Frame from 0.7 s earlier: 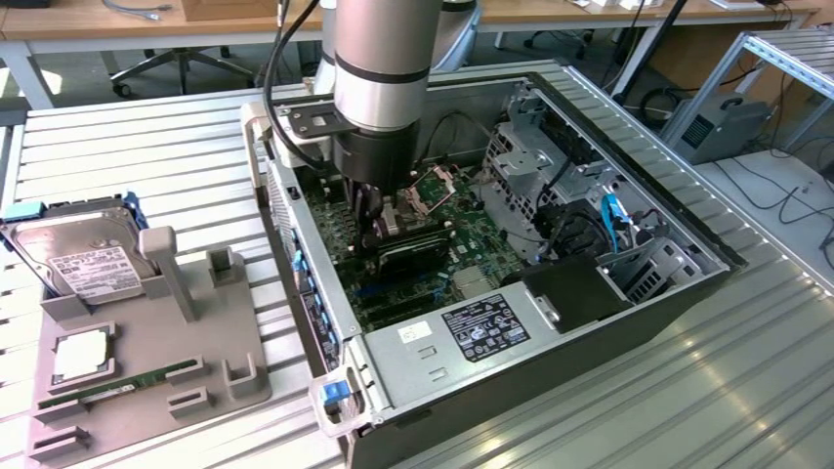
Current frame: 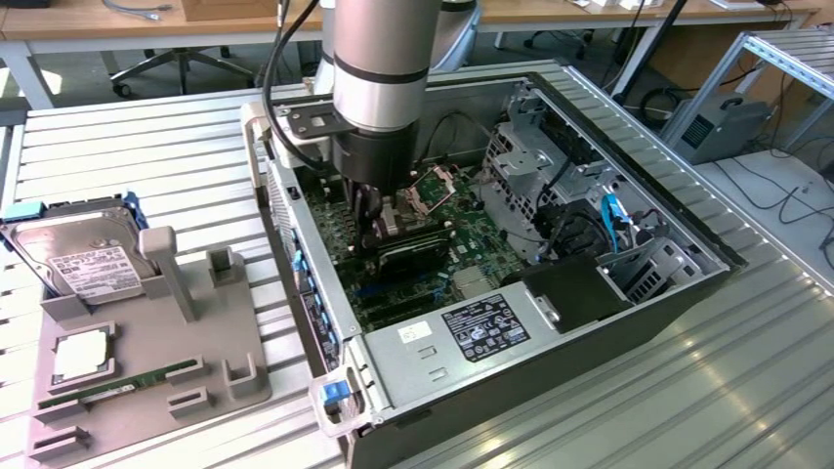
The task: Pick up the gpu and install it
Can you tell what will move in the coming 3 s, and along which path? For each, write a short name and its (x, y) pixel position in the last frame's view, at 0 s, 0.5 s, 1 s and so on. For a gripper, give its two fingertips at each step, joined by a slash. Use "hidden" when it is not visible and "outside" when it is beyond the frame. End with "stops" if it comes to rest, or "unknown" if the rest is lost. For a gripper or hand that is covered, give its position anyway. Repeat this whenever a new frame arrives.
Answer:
gripper: (364, 253)/(364, 253) (364, 253)/(364, 254) (364, 254)/(364, 254) (365, 252)/(366, 252) (376, 249)/(376, 249) (386, 246)/(386, 246) (395, 243)/(396, 244)

